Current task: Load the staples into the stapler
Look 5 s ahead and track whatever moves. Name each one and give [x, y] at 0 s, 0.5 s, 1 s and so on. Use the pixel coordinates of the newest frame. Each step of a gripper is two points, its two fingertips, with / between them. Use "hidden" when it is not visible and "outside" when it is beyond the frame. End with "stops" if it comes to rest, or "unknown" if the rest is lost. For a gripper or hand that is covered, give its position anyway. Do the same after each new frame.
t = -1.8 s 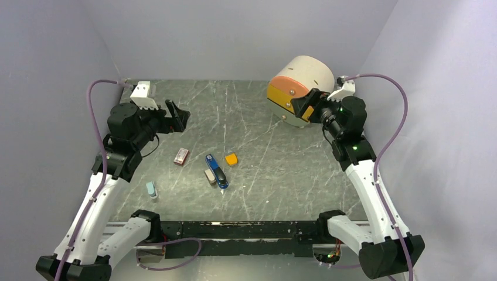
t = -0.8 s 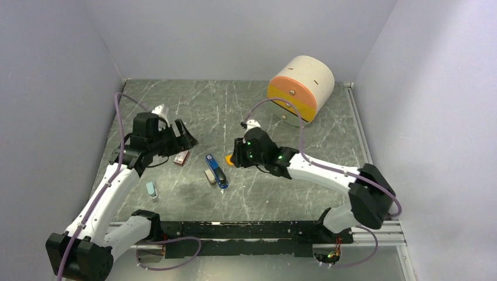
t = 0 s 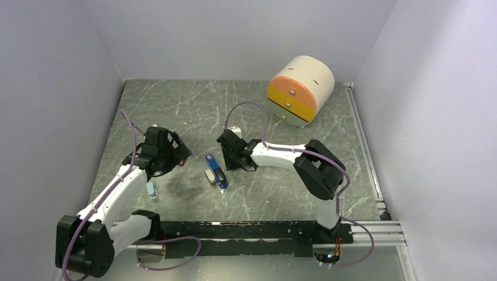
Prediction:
red and white staple box: [181, 156] [181, 156] [181, 156] [181, 156] [181, 156] [182, 155] [201, 143] [235, 145] [245, 154] stops
robot's left gripper: [174, 165]/[190, 153] [174, 165]/[190, 153] [172, 168]/[189, 155] [174, 164]/[189, 149] [172, 161]/[188, 147] [173, 163]/[186, 152] [193, 143]/[206, 137] [233, 138]/[246, 138] [239, 154]/[256, 156] [229, 154]/[244, 153] [232, 154]/[242, 152]
robot's right gripper: [228, 166]/[235, 165] [218, 143]/[223, 142] [220, 132]/[231, 131] [223, 130]/[237, 128] [225, 135]/[238, 133] [227, 137]/[240, 135] [237, 136]/[250, 135] [263, 138]/[276, 140] [270, 149]/[281, 152] [265, 145]/[276, 146] [251, 152]/[259, 151]

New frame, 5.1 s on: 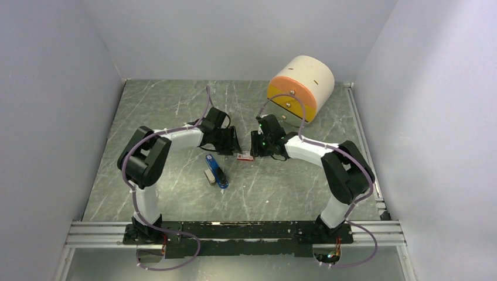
robot's left gripper: [234, 155]/[242, 153] [237, 155]/[242, 154] [234, 153]/[242, 151] [223, 148]/[235, 143] [225, 152]/[234, 147] [230, 151]/[236, 148] [234, 157]/[238, 155] [238, 156]/[240, 155] [239, 157]/[241, 156] stops
robot's right gripper: [251, 154]/[257, 153] [253, 157]/[254, 157] [249, 150]/[255, 150] [244, 158]/[250, 149] [244, 161]/[248, 151] [246, 162]/[247, 155] [245, 161]/[247, 155] [244, 162]/[246, 156] [244, 162]/[246, 155] [238, 161]/[242, 150] [242, 143]/[251, 133]

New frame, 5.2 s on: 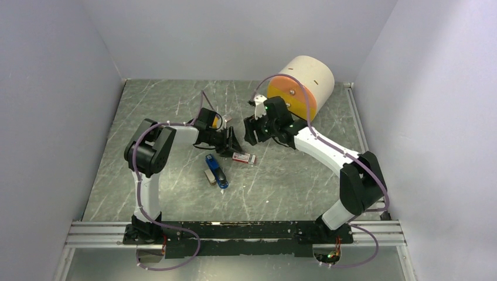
inner tray of staples: [248, 159] [248, 159] [248, 159] [249, 160] [251, 161] [259, 162] [263, 164] [266, 166] hidden hidden hidden
blue and black stapler: [217, 172] [217, 172] [217, 172] [217, 172] [217, 172] [217, 172] [217, 172] [217, 172] [217, 172] [223, 167] [230, 164]
robot's left gripper: [239, 158]/[244, 154] [238, 158]/[243, 156] [238, 159]/[241, 157] [237, 158]/[241, 157] [237, 158]/[240, 157] [237, 154]/[241, 153] [234, 143]/[244, 140] [203, 125]/[218, 122] [171, 131]/[189, 126] [176, 139]/[193, 133] [193, 153]/[210, 148]
robot's right gripper: [245, 139]/[256, 133] [249, 151]/[259, 150] [250, 157]/[259, 156] [256, 158]/[258, 158] [260, 161]/[260, 161] [270, 163]/[270, 163] [274, 162]/[280, 162] [244, 159]/[256, 156] [221, 177]/[231, 171] [218, 179]/[222, 177] [231, 167]/[236, 166]

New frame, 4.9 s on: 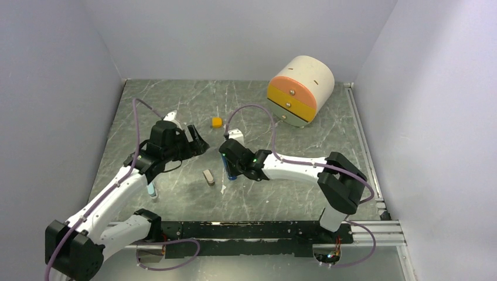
red and white staple box: hidden hidden [244, 148] [249, 139] stops
blue and black stapler: [228, 164] [236, 167] [246, 168] [250, 161] [240, 161] [237, 161] [236, 161] [235, 160] [234, 156] [233, 152] [234, 151]
robot's left gripper: [191, 150]/[208, 145] [198, 152]/[214, 148] [199, 154]/[215, 149] [205, 155]/[220, 151] [222, 165]/[230, 163] [230, 167]/[234, 166] stops
robot's right gripper: [229, 168]/[233, 167] [237, 171]/[242, 170] [248, 175]/[253, 173] [249, 165]/[254, 164] [242, 166]/[246, 166] [240, 165]/[244, 165] [240, 165]/[244, 166] [243, 155]/[248, 155] [240, 128]/[245, 128] [233, 116]/[237, 116] [228, 115]/[234, 115]

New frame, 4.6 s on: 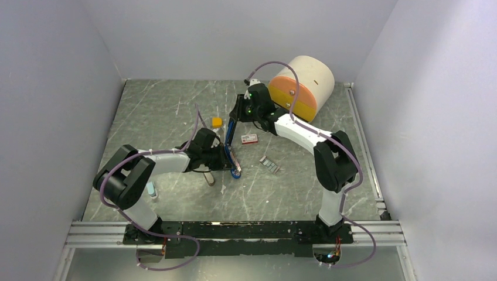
robot's left gripper: [231, 168]/[232, 168] [232, 168]/[234, 168] [232, 167]/[235, 167] [232, 165]/[234, 164] [230, 164]/[233, 163] [227, 164]/[233, 162] [222, 165]/[227, 163] [190, 137]/[201, 134] [165, 136]/[179, 129] [165, 150]/[178, 143] [192, 166]/[203, 161]
robot's right gripper: [231, 115]/[235, 115] [228, 117]/[235, 117] [227, 122]/[239, 122] [231, 105]/[245, 105] [234, 107]/[248, 107] [234, 116]/[248, 114] [236, 137]/[248, 135] [220, 164]/[230, 159] [206, 181]/[214, 177] [208, 178]/[212, 177] [217, 164]/[221, 164]

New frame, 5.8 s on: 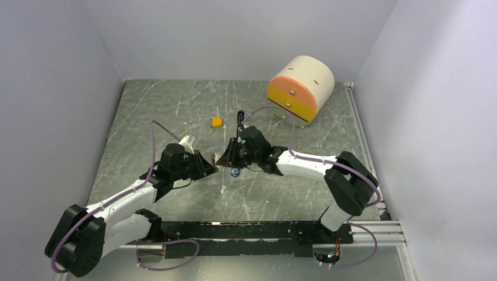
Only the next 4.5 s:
small beige stapler: [215, 161] [216, 159] [220, 155] [223, 153] [223, 150] [221, 148] [221, 147] [216, 148] [218, 156] [219, 159]
robot's left gripper: [216, 170]/[217, 170] [216, 169]/[217, 169] [217, 165]/[218, 165] [217, 166]/[218, 166] [216, 163]/[217, 163] [220, 157]/[221, 157] [221, 156]/[222, 156] [190, 152]/[202, 147] [164, 139]/[180, 133] [158, 140]/[177, 134]
robot's right gripper: [217, 163]/[221, 164] [220, 162]/[223, 163] [226, 153]/[229, 153] [227, 139]/[231, 139] [224, 130]/[234, 130] [216, 141]/[230, 141] [220, 139]/[224, 140] [213, 141]/[219, 140] [214, 153]/[220, 152] [215, 156]/[222, 154]

